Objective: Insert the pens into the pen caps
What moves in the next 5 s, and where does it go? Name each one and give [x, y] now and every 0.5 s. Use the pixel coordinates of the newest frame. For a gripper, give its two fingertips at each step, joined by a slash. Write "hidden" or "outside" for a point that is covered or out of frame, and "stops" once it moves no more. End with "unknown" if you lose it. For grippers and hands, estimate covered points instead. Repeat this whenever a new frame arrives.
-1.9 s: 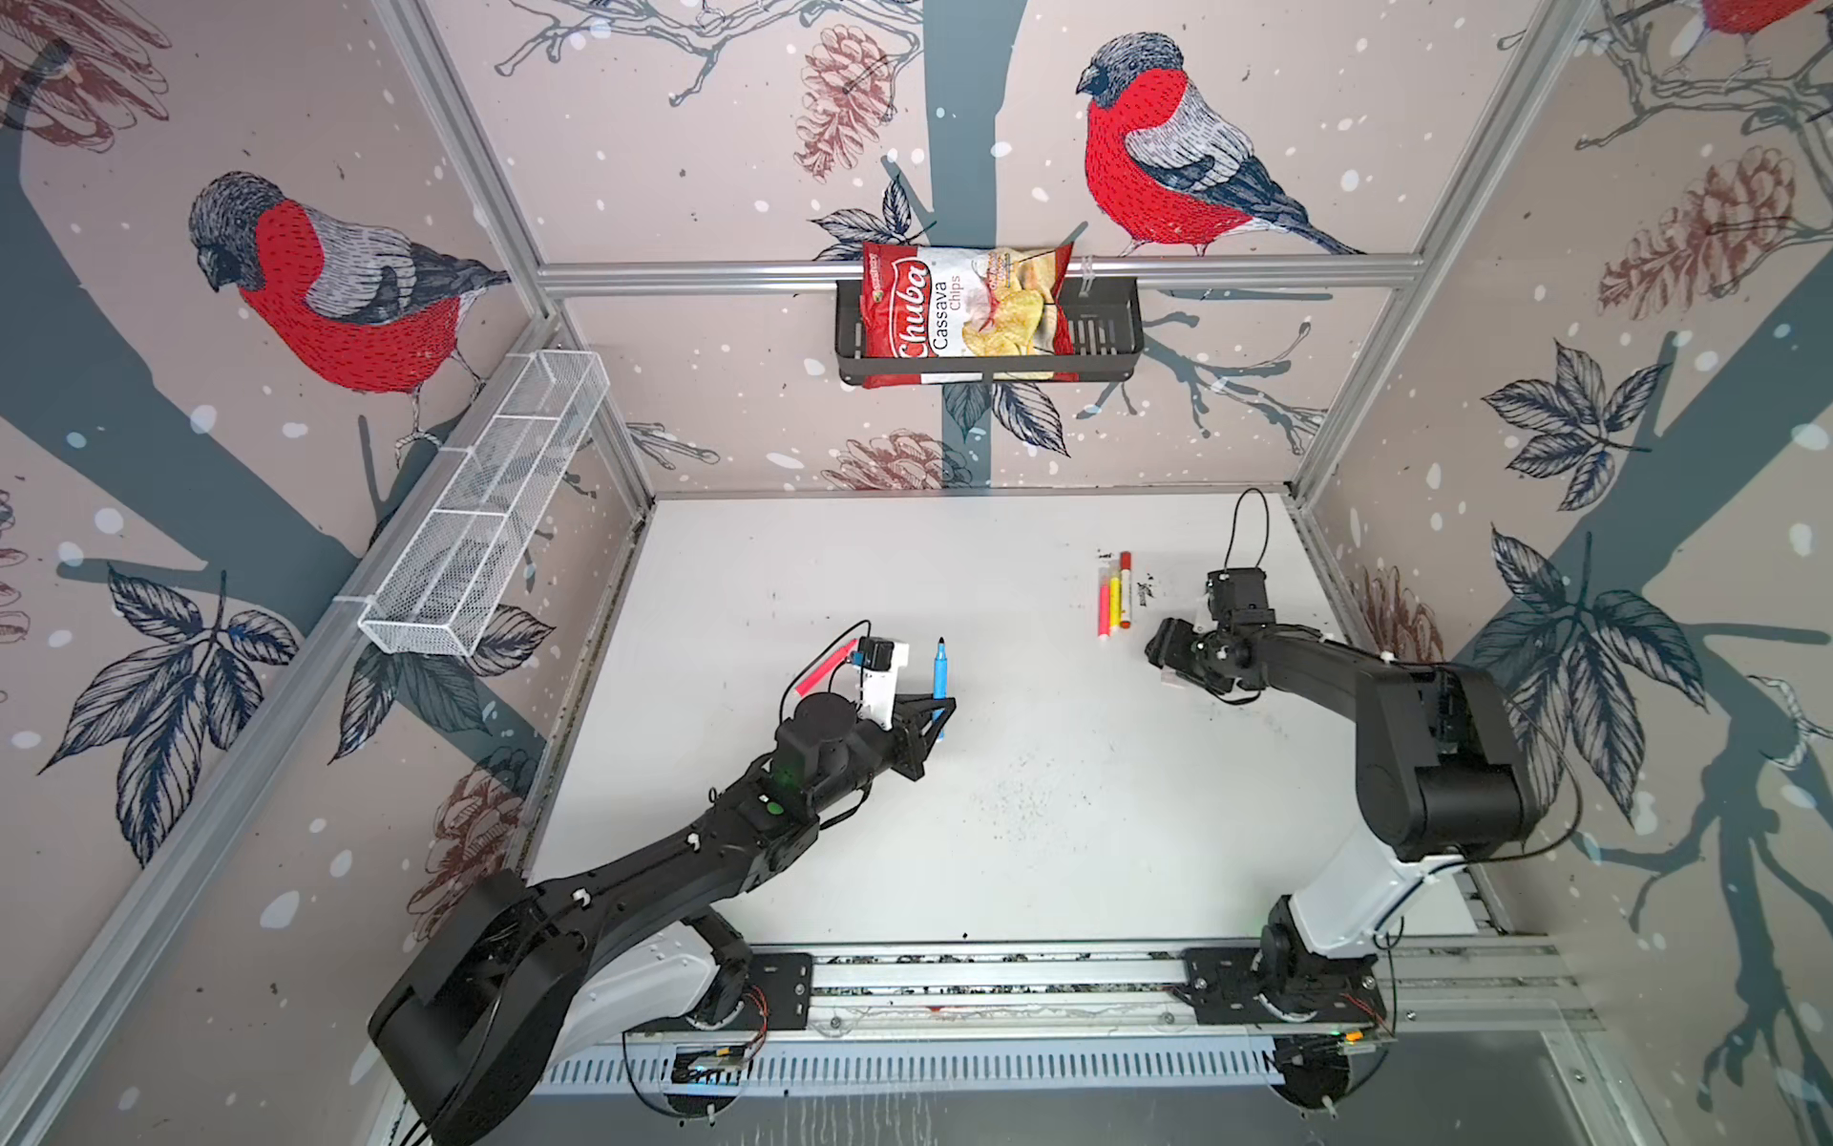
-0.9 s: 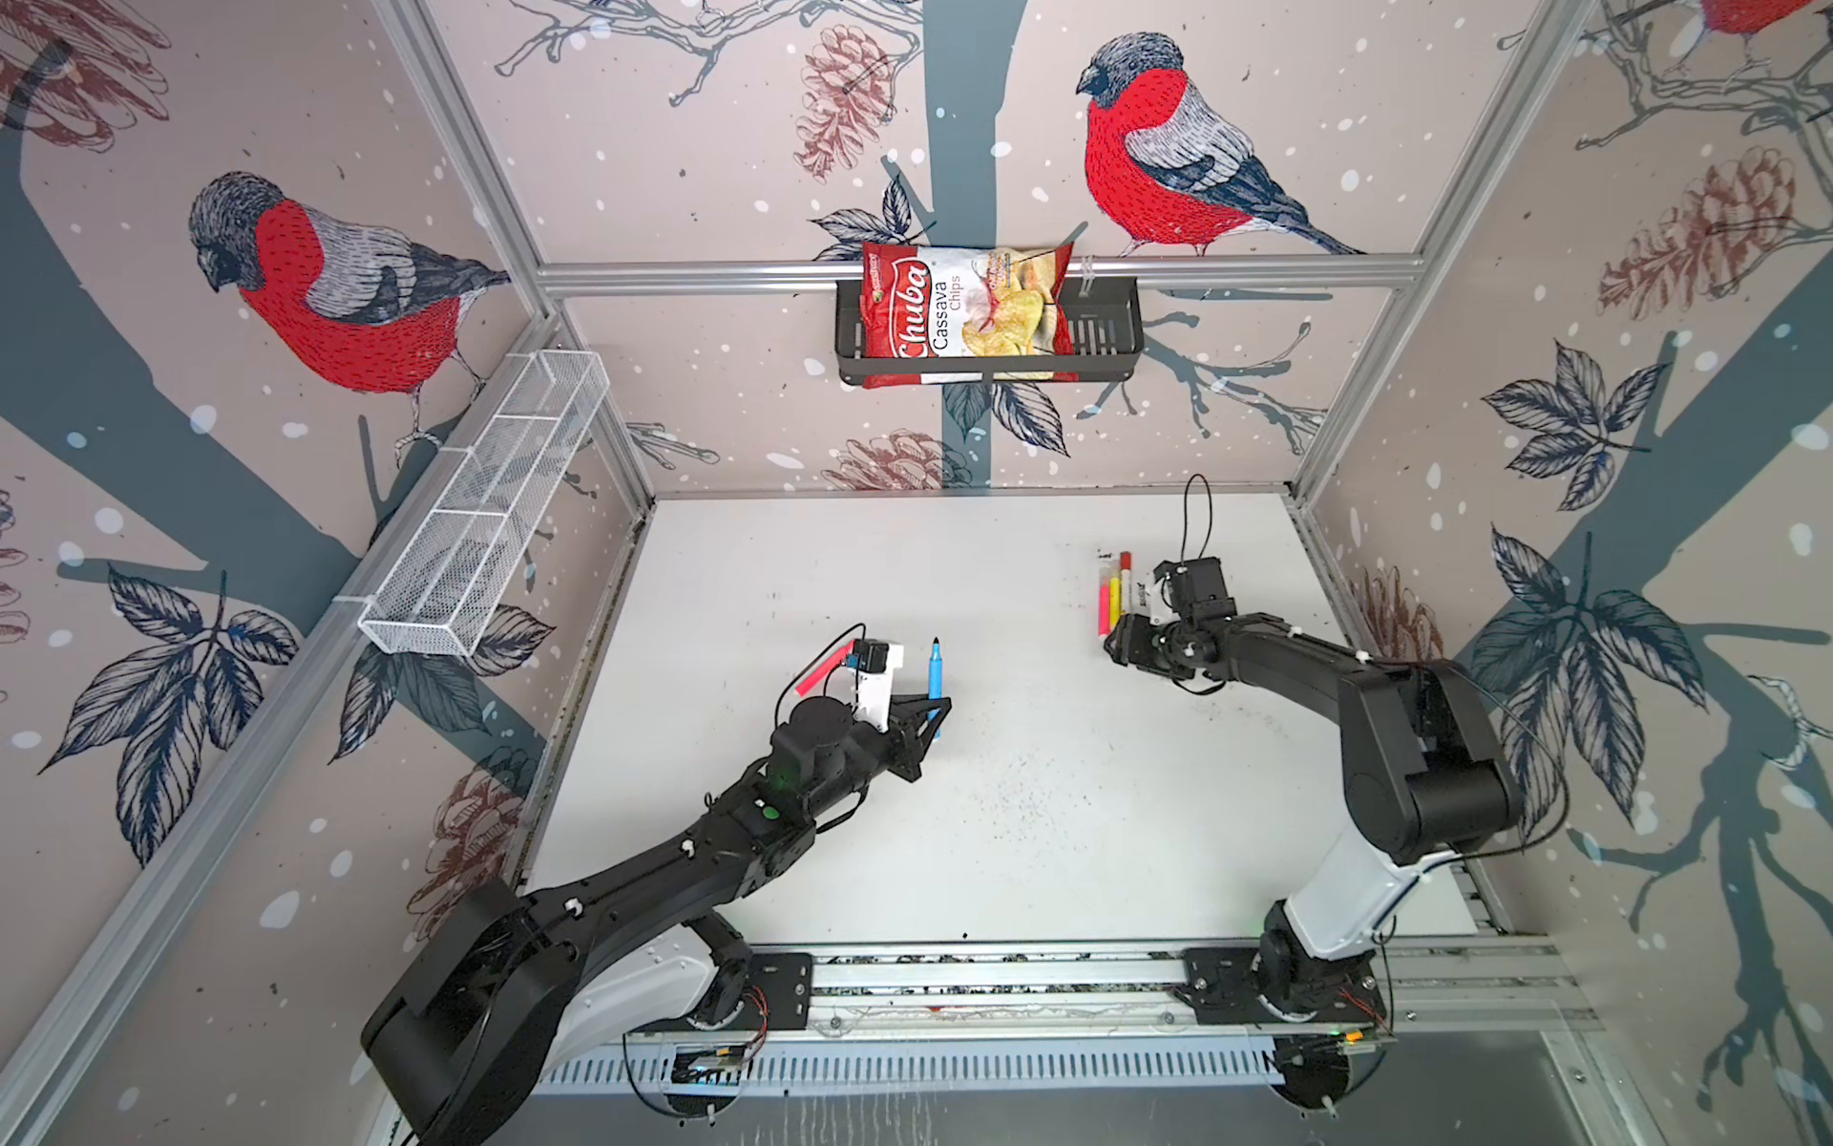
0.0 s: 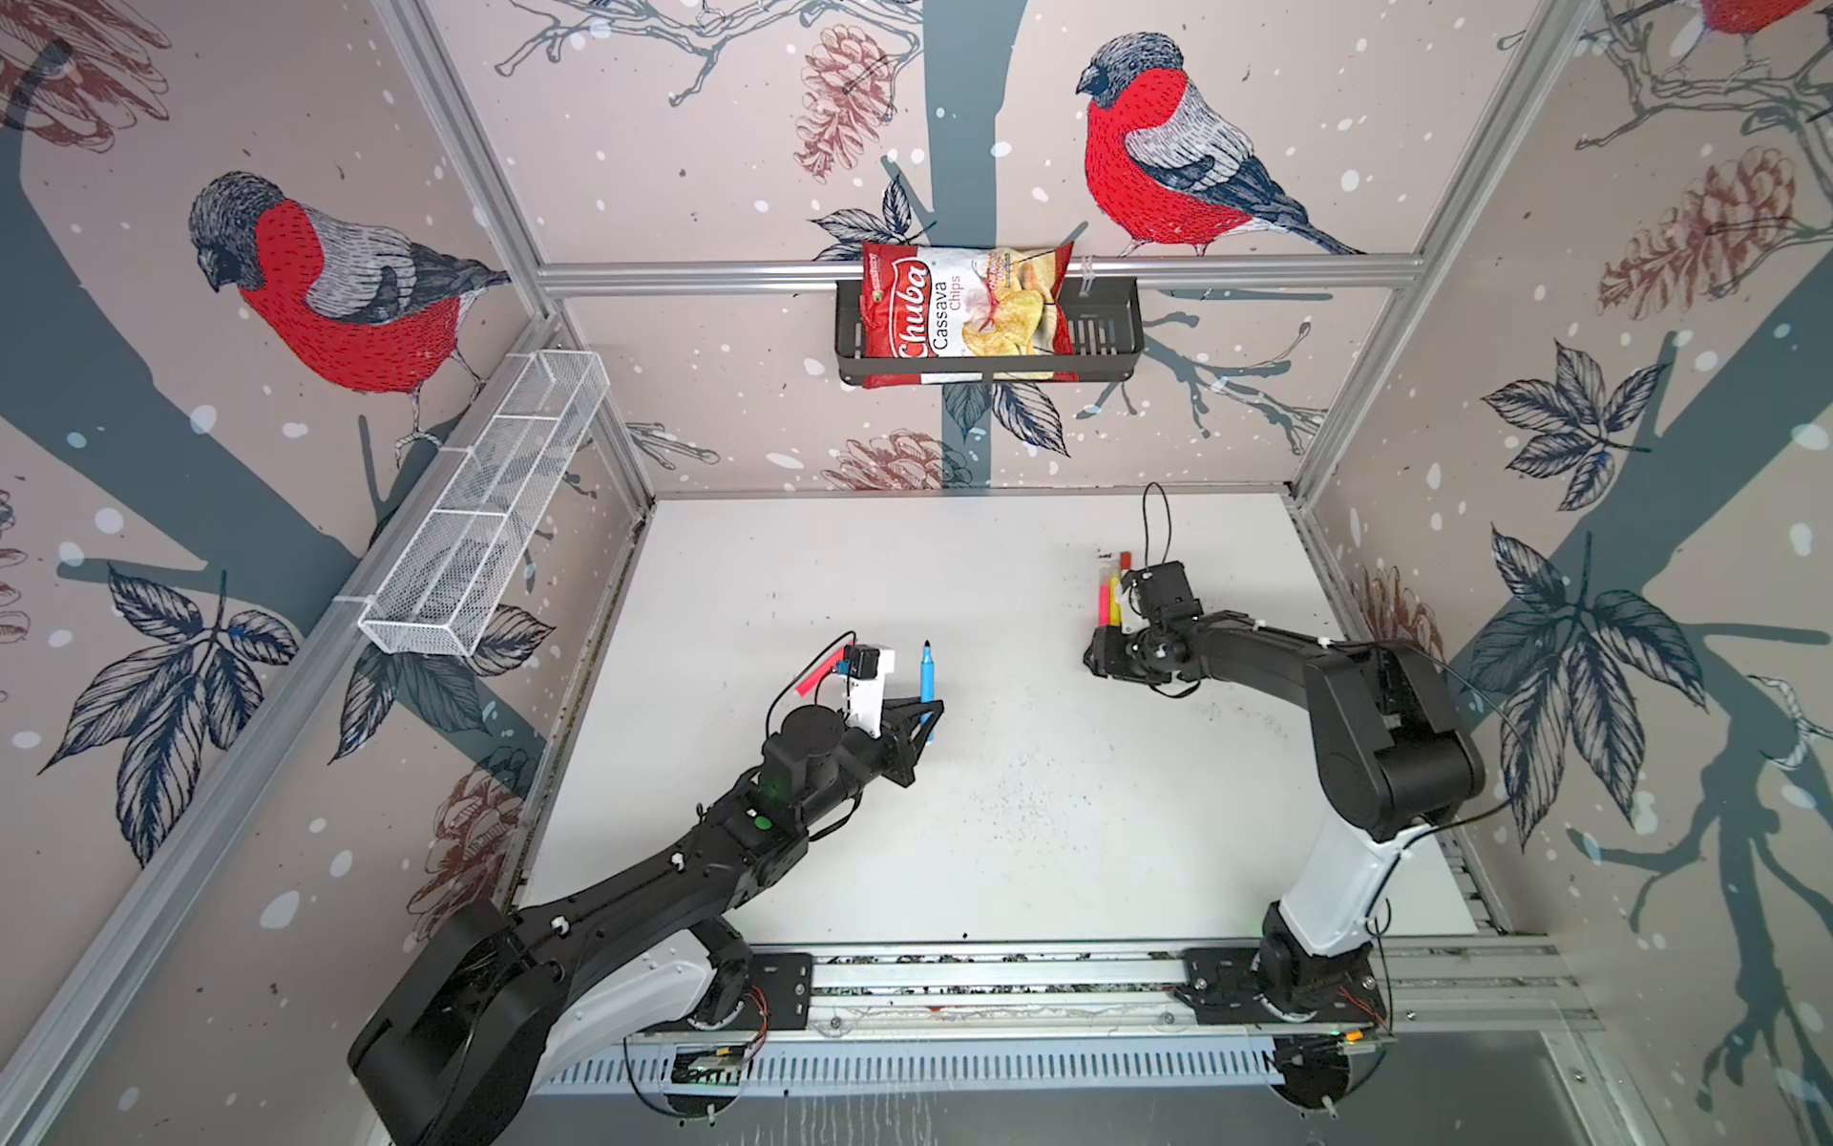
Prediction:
blue pen: [928, 682] [925, 682] [925, 682] [925, 682] [925, 682] [925, 682] [924, 682] [932, 687] [968, 705] [998, 712] [1016, 684]
clear pen cap: hidden [1120, 653] [1120, 653] hidden hidden [1120, 653] hidden hidden hidden [1055, 607] [1027, 605]
robot's left gripper: [933, 703]/[942, 706] [931, 703]/[939, 706] [931, 703]/[939, 706] [931, 702]/[939, 706] [932, 700]/[940, 703] [932, 700]/[940, 704] [930, 701]/[938, 705] [928, 701]/[936, 704] [937, 703]/[945, 706] [1008, 728]/[1015, 733] [1024, 699]/[1032, 704]
robot's right gripper: [1084, 659]/[1115, 664] [1091, 619]/[1121, 624] [1091, 631]/[1121, 636] [1098, 647]/[1127, 651] [1103, 642]/[1132, 645] [1111, 633]/[1137, 635] [1102, 643]/[1124, 643] [1109, 646]/[1119, 646] [1097, 624]/[1105, 624] [1051, 595]/[1054, 595] [1027, 595]/[1029, 593]

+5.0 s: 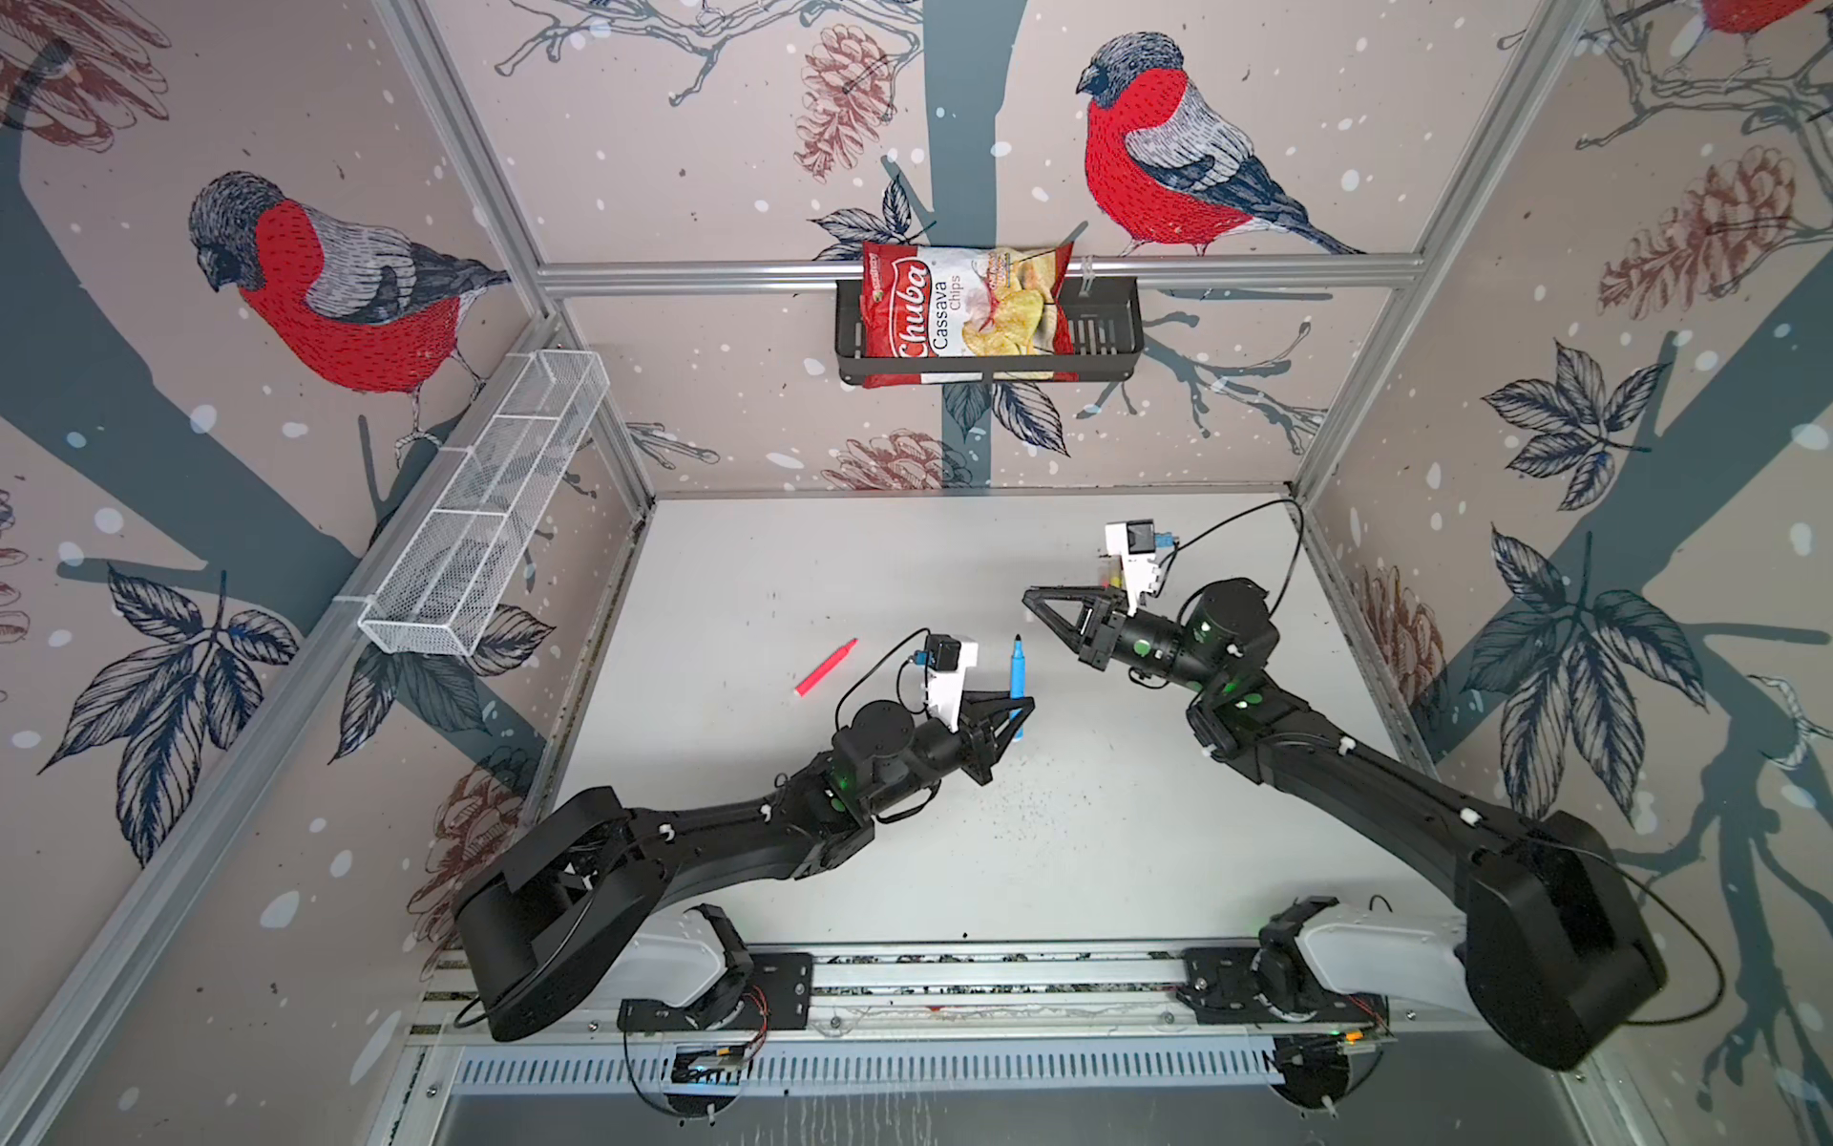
blue pen: [1017, 682] [1019, 680] [1020, 683] [1013, 683] [1008, 682] [1010, 682] [1013, 682] [1010, 685] [1008, 691] [1000, 696] [975, 661]
clear pen cap: [1025, 605] [1019, 614] [1017, 629] [1013, 629] [1008, 627] [1012, 629] [1016, 630] [1019, 634] [1020, 639] [1014, 644] [976, 607]
robot's left gripper: [1025, 699]/[1033, 703] [1029, 692]/[1037, 696] [1028, 689]/[1035, 694] [1026, 692]/[1031, 698] [1020, 686]/[1025, 693] [1022, 687]/[1028, 694] [1025, 682]/[1031, 689] [1016, 690]/[1022, 696] [1020, 692]/[1025, 699] [1009, 695]/[1013, 701] [985, 664]/[991, 670]
robot's right gripper: [1026, 595]/[1028, 593] [1019, 601]/[1021, 599] [1017, 621]/[1019, 617] [1009, 647]/[1011, 633] [1028, 610]/[1036, 575] [982, 614]/[986, 593] [986, 617]/[987, 610] [989, 627]/[991, 619] [992, 631]/[994, 623] [982, 636]/[984, 628] [1001, 643]/[1012, 608]

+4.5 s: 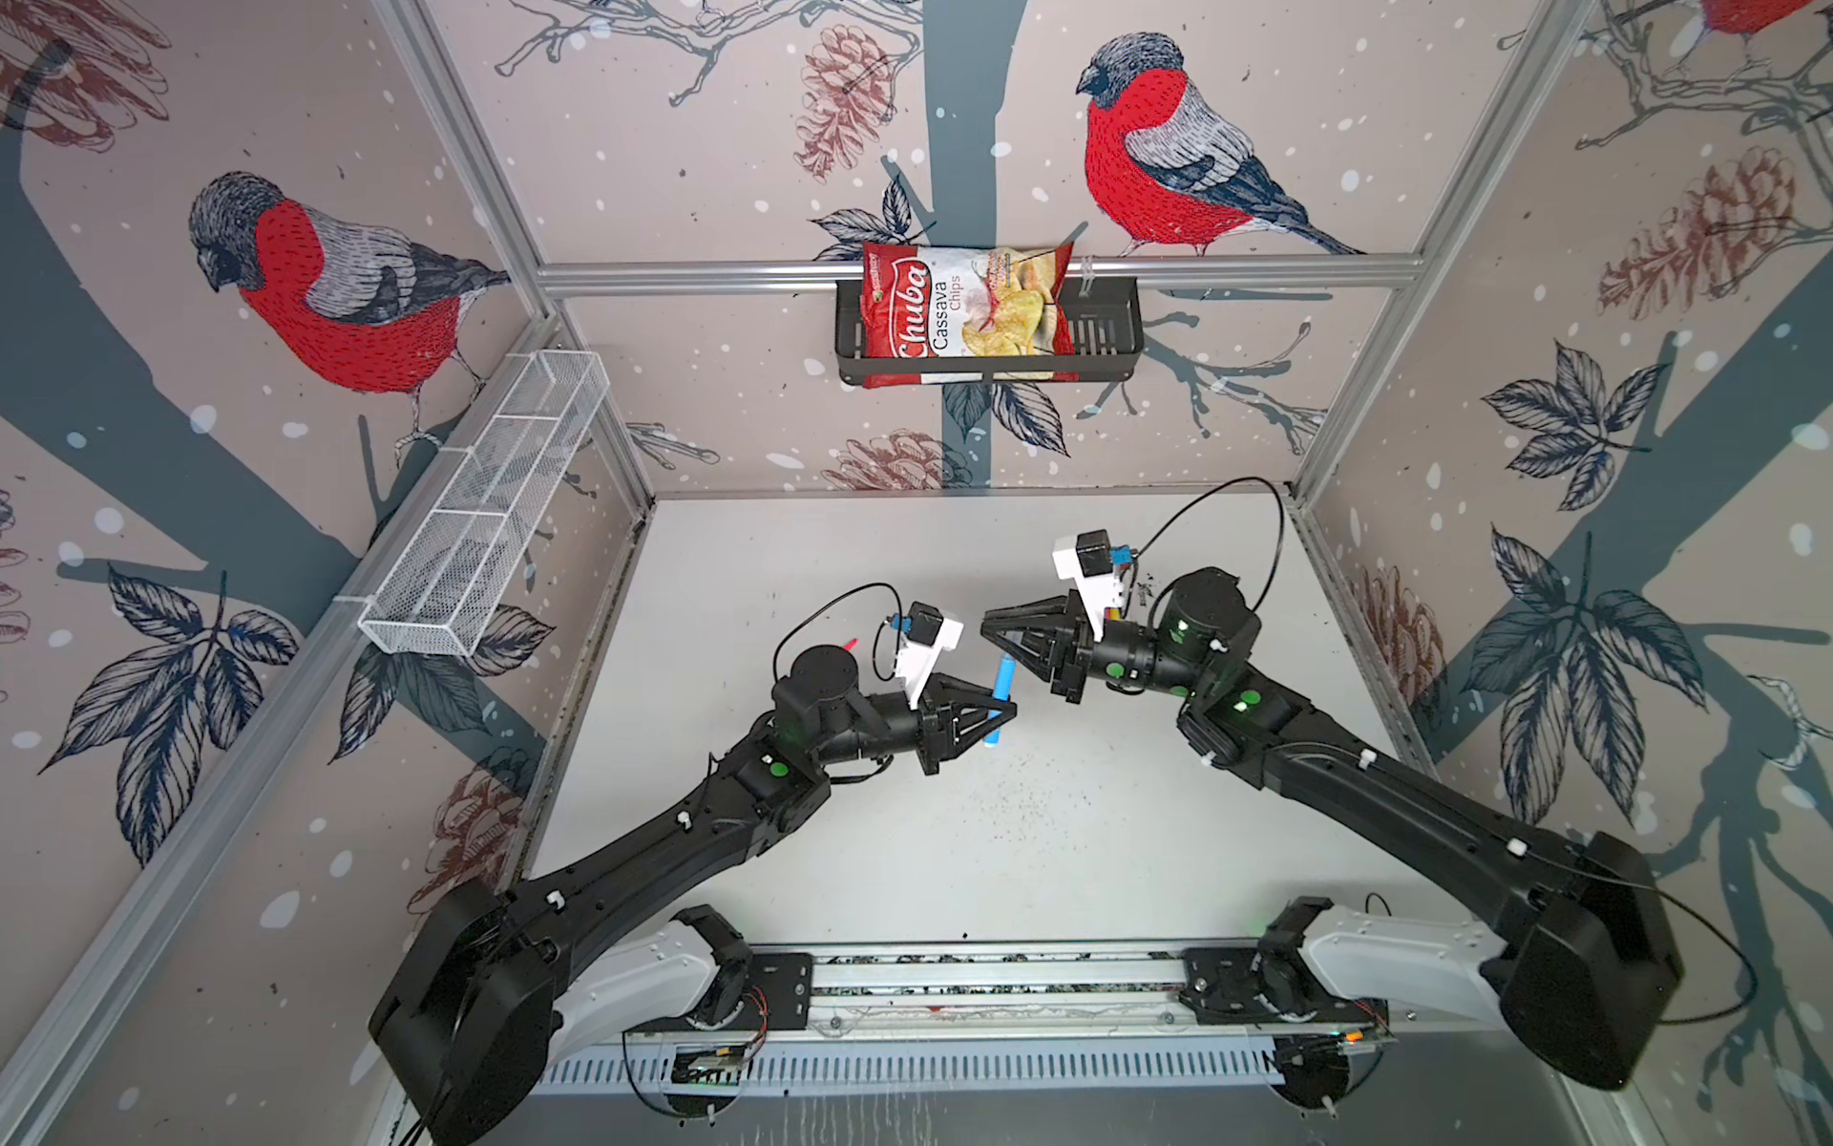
blue pen: [1000, 696] [974, 659] [976, 659] [1022, 600] [1057, 586] [1074, 599] [1086, 604] stops
clear pen cap: [1014, 645] [974, 605] [979, 605] [1027, 557] hidden hidden hidden hidden hidden hidden hidden
robot's left gripper: [1008, 694]/[1013, 700] [984, 664]/[990, 670] [989, 665]/[996, 671] [945, 656]/[984, 674] [900, 686]/[942, 699] [895, 688]/[938, 699] [896, 687]/[939, 699] [898, 686]/[940, 699] [896, 683]/[938, 696] [894, 682]/[936, 694] [874, 662]/[921, 668]
robot's right gripper: [982, 635]/[984, 627] [1000, 644]/[1011, 609] [964, 656]/[971, 639] [995, 588]/[1001, 584] [1045, 583]/[1053, 583] [1069, 595]/[1077, 596] [1079, 599]/[1094, 600] [1078, 594]/[1090, 594] [1065, 609]/[1077, 609] [1078, 605]/[1089, 605] [1052, 576]/[1080, 575]

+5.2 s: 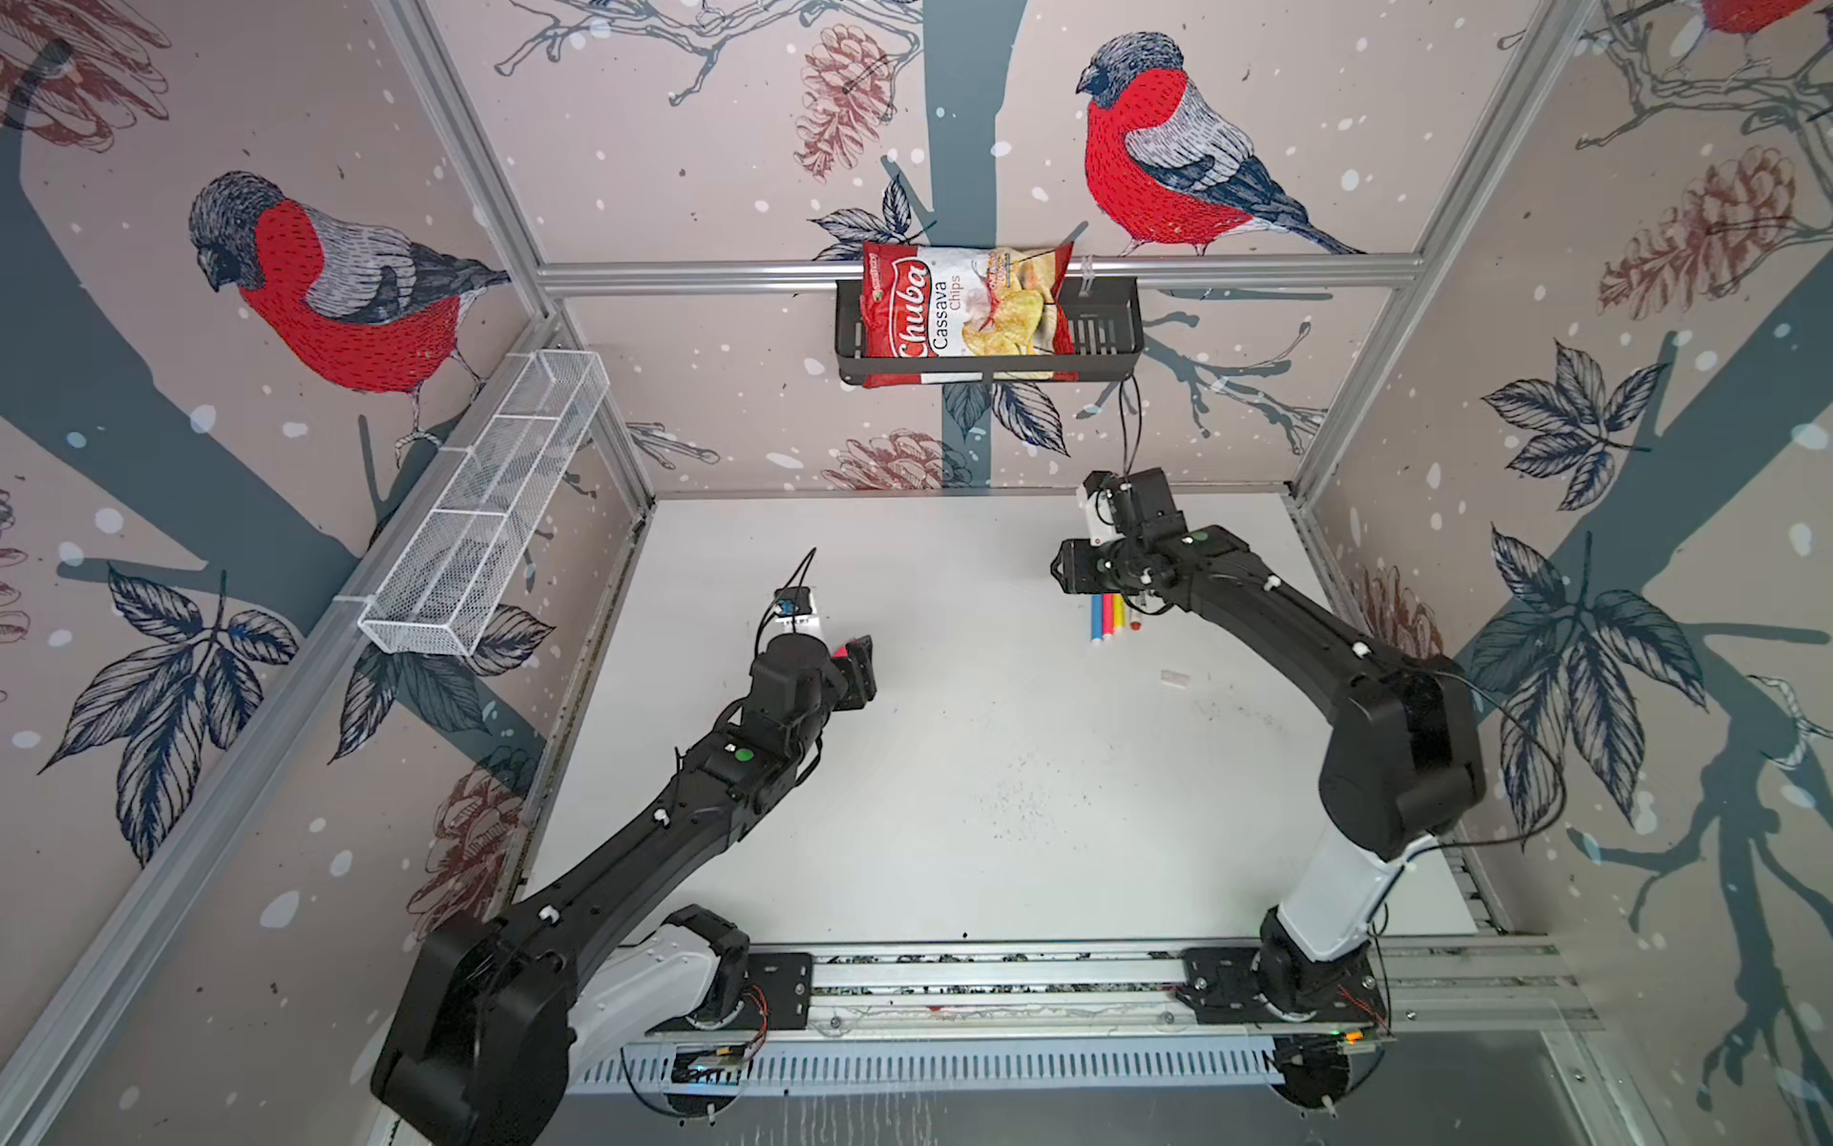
pink pen: [825, 668] [830, 666] [834, 665] [841, 666] [874, 657] [921, 647] [953, 645] [961, 643] [961, 643] [957, 646] [943, 652]
robot's left gripper: [819, 646]/[868, 641] [791, 666]/[834, 654] [802, 678]/[838, 669] [826, 692]/[845, 688] [866, 689]/[876, 688] [919, 662]/[928, 665] [951, 667]/[959, 671] [960, 668]/[968, 672] [964, 660]/[975, 665] [967, 665]/[975, 669] [949, 673]/[957, 677]
robot's right gripper: [1052, 569]/[1083, 568] [1070, 606]/[1102, 604] [1078, 614]/[1108, 614] [1079, 609]/[1108, 609] [1066, 616]/[1093, 616] [997, 639]/[1013, 629] [957, 641]/[971, 631] [957, 635]/[960, 633] [951, 639]/[954, 636] [946, 652]/[960, 636] [1085, 625]/[1121, 634]

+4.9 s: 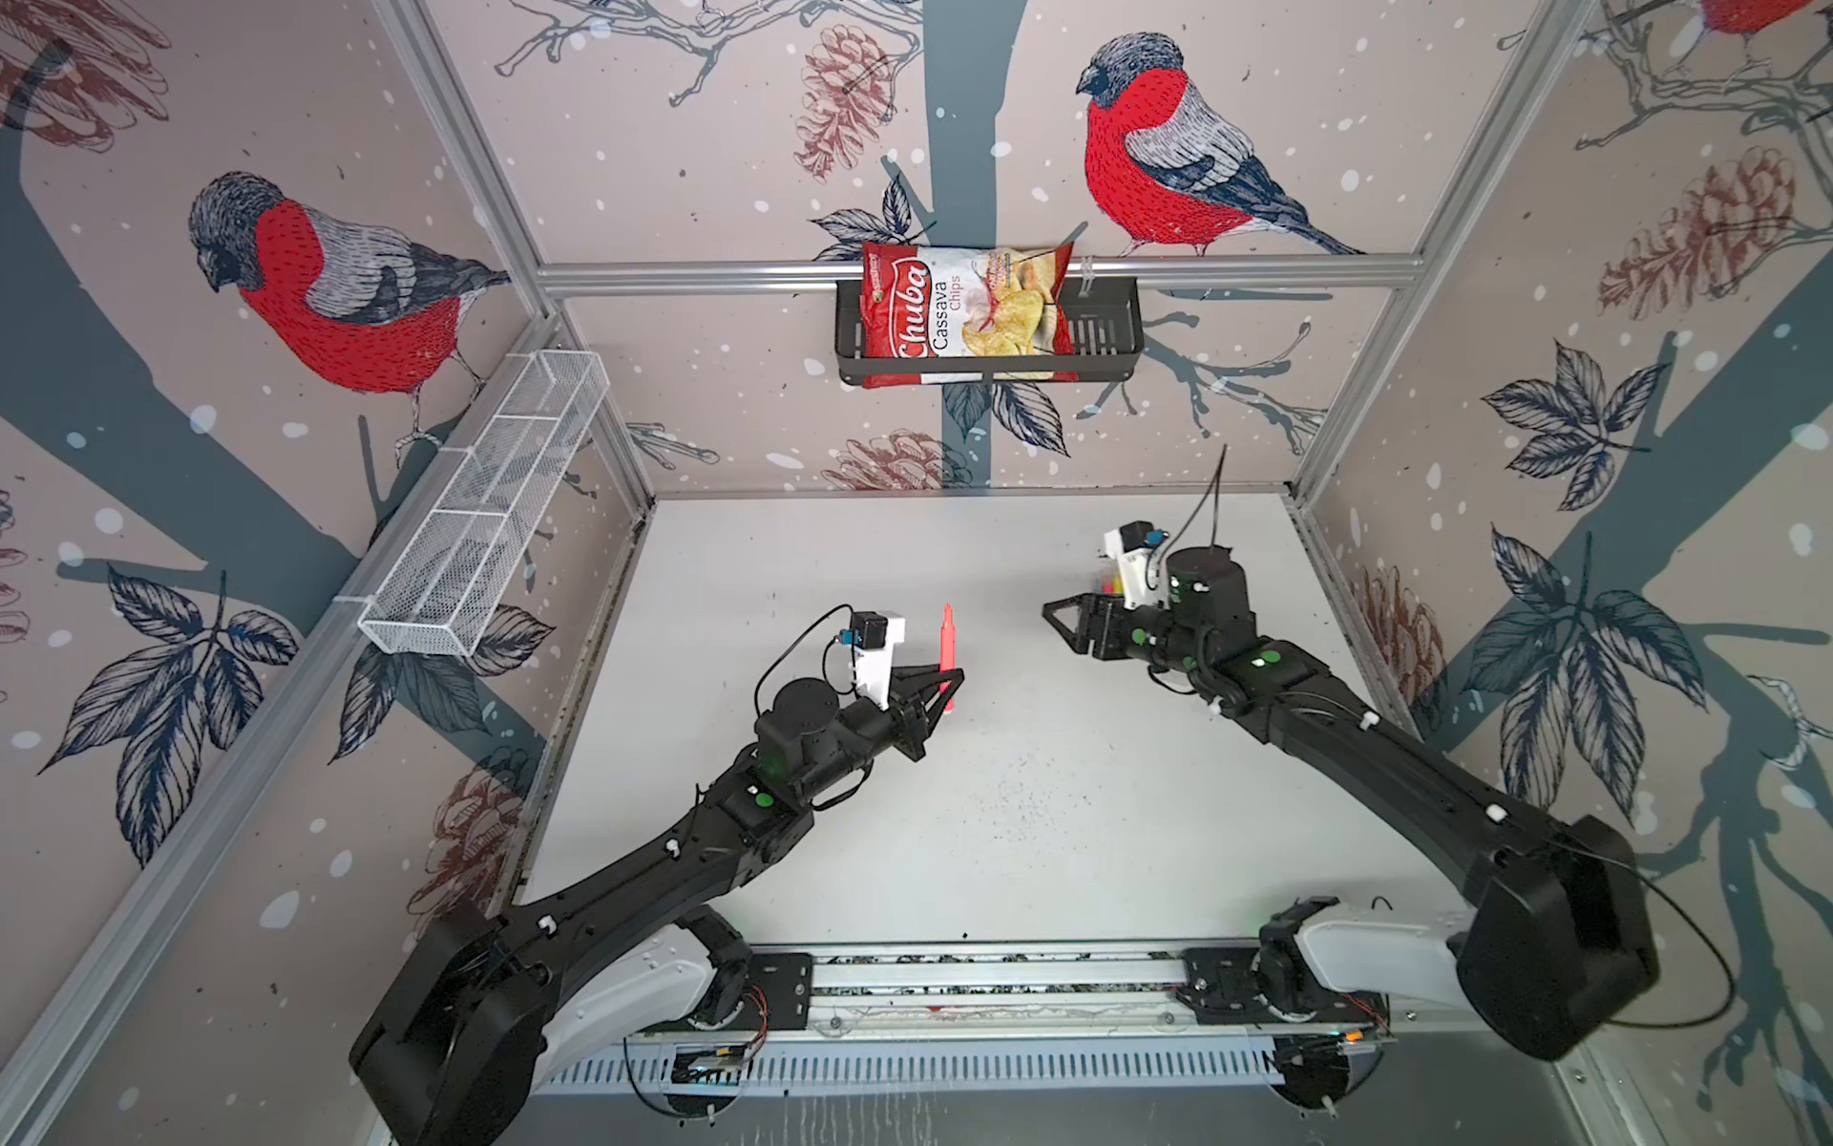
pink pen: [945, 650] [936, 656] [932, 656] [924, 656] [921, 658] [919, 661] [917, 664] [916, 665] [929, 671] [959, 687] [1022, 705]
clear pinkish pen cap: [1174, 679] hidden [1174, 679] [1174, 679] hidden hidden hidden hidden [1114, 610] [1119, 583] [1080, 596]
robot's left gripper: [954, 670]/[962, 675] [944, 676]/[952, 680] [938, 676]/[946, 680] [932, 674]/[940, 678] [930, 675]/[938, 679] [928, 677]/[936, 681] [925, 680]/[933, 684] [924, 682]/[932, 686] [931, 688]/[939, 692] [965, 706]/[973, 711] [1028, 719]/[1034, 725]
robot's right gripper: [1046, 610]/[1079, 610] [1150, 665]/[1201, 702] [1140, 668]/[1186, 707] [1136, 634]/[1176, 672] [1133, 638]/[1176, 671] [1159, 654]/[1193, 667] [1145, 664]/[1177, 672] [1154, 669]/[1162, 670] [1120, 620]/[1126, 622] [1122, 566]/[1128, 566] [1082, 582]/[1086, 580]

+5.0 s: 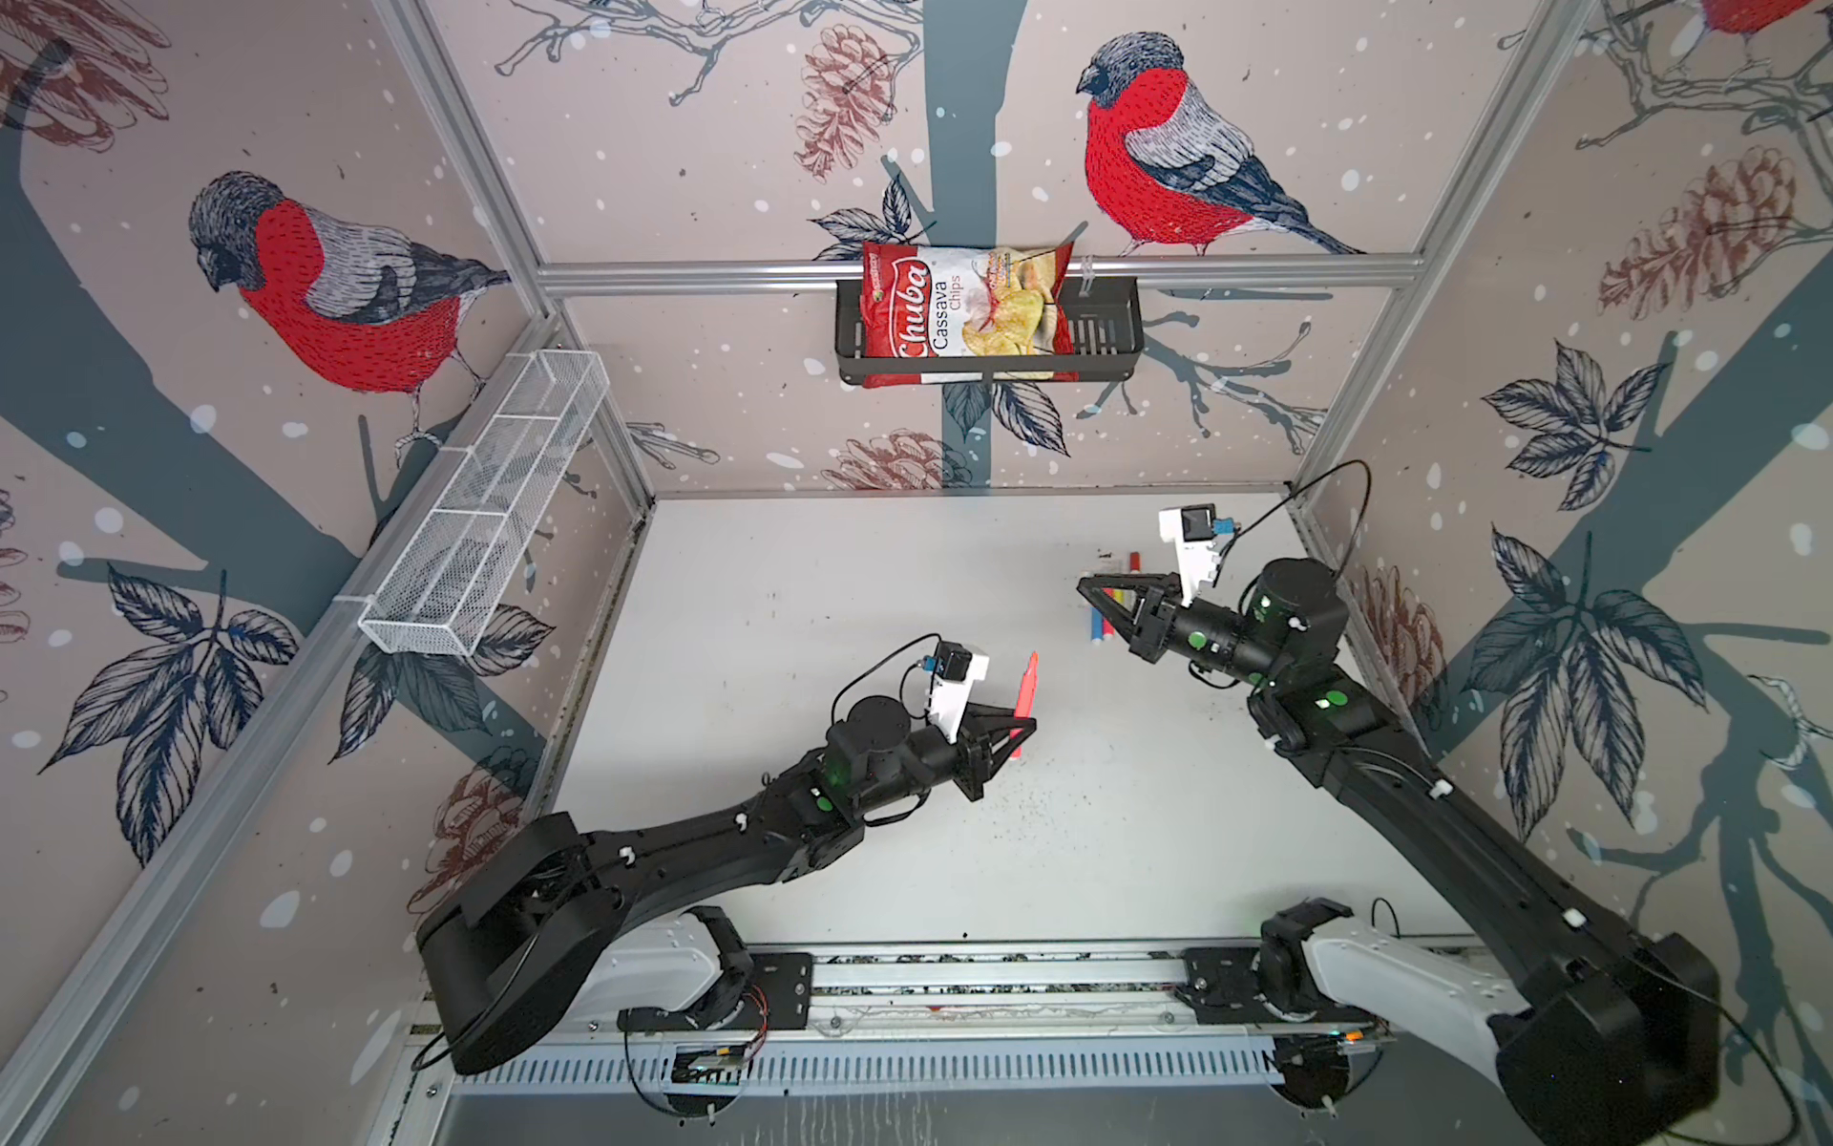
clear pinkish pen cap: [1080, 596] [1054, 607] [1042, 622] [1042, 617] [1042, 618] [1042, 628] stops
robot's right gripper: [1082, 582]/[1086, 580] [1055, 594]/[1058, 590] [1042, 610]/[1044, 607] [1043, 609]/[1045, 605] [1042, 605]/[1044, 601] [1043, 616]/[1046, 612] [1042, 629]/[1044, 625] [1039, 654]/[1049, 634] [1047, 608]/[1070, 579] [1007, 611]/[1017, 594] [1007, 621]/[1011, 616]

